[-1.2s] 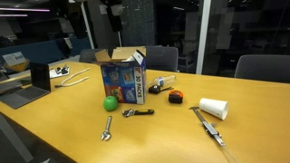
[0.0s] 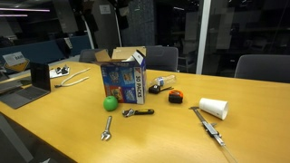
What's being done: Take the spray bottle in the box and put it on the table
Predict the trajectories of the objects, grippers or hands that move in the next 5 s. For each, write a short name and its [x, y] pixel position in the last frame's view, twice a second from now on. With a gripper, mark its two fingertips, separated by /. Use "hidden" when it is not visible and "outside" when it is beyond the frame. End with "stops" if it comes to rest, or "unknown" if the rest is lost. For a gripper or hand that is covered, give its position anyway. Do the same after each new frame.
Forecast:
yellow spray bottle: [124, 72] [124, 72] [124, 72] [124, 72] [124, 72] [124, 72] [126, 71] [127, 70] [131, 57] [136, 40] [148, 18]
gripper: [125, 28]/[97, 31] [132, 36]/[114, 33] [136, 41]/[122, 35] [125, 49]/[115, 40] [118, 59]/[111, 49] [120, 71]/[113, 62] [124, 74]/[117, 65] [123, 73]/[118, 66] [131, 68]/[126, 61] [138, 45]/[131, 40] [149, 17]/[140, 13]

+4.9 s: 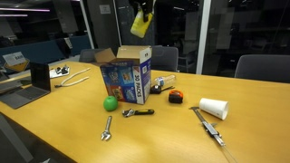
yellow spray bottle: [143, 19] [180, 17] [229, 75] [253, 140] hidden hidden hidden hidden hidden hidden hidden
gripper: [147, 20]/[138, 16] [185, 13]/[172, 13] [232, 85]/[213, 76] [249, 161]/[233, 140] outside outside outside outside/[266, 156] [239, 109]/[216, 96] [199, 53]/[171, 52] [173, 61]/[137, 56]

